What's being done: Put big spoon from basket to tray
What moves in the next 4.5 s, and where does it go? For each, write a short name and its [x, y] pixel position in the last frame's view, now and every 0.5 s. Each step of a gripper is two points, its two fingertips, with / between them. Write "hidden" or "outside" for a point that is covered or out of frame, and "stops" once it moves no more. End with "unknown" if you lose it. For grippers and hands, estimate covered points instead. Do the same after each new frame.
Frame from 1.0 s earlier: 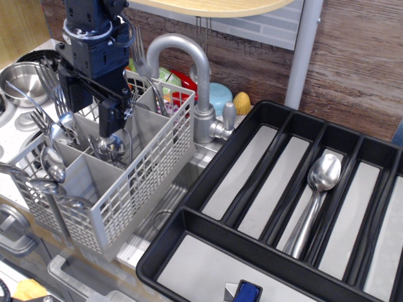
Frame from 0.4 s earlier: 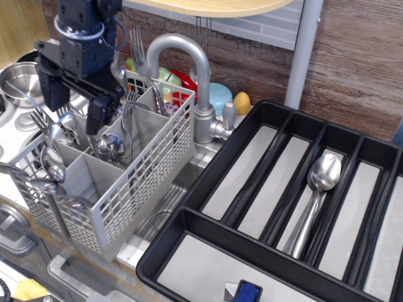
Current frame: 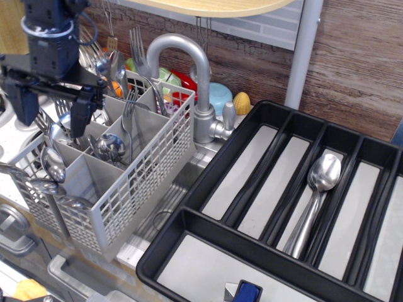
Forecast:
big metal spoon: [64, 191] [64, 191] [64, 191] [60, 184] [42, 153] [78, 96] [137, 70] [221, 112] [281, 150] [276, 177]
black robot gripper: [27, 124]/[77, 137] [27, 146]/[78, 152] [30, 169]/[76, 170] [34, 159]/[57, 159] [11, 120]/[18, 121] [49, 46]/[57, 48] [116, 9]/[123, 11] [201, 55]/[209, 58] [264, 100]/[273, 104] [264, 133]/[273, 138]

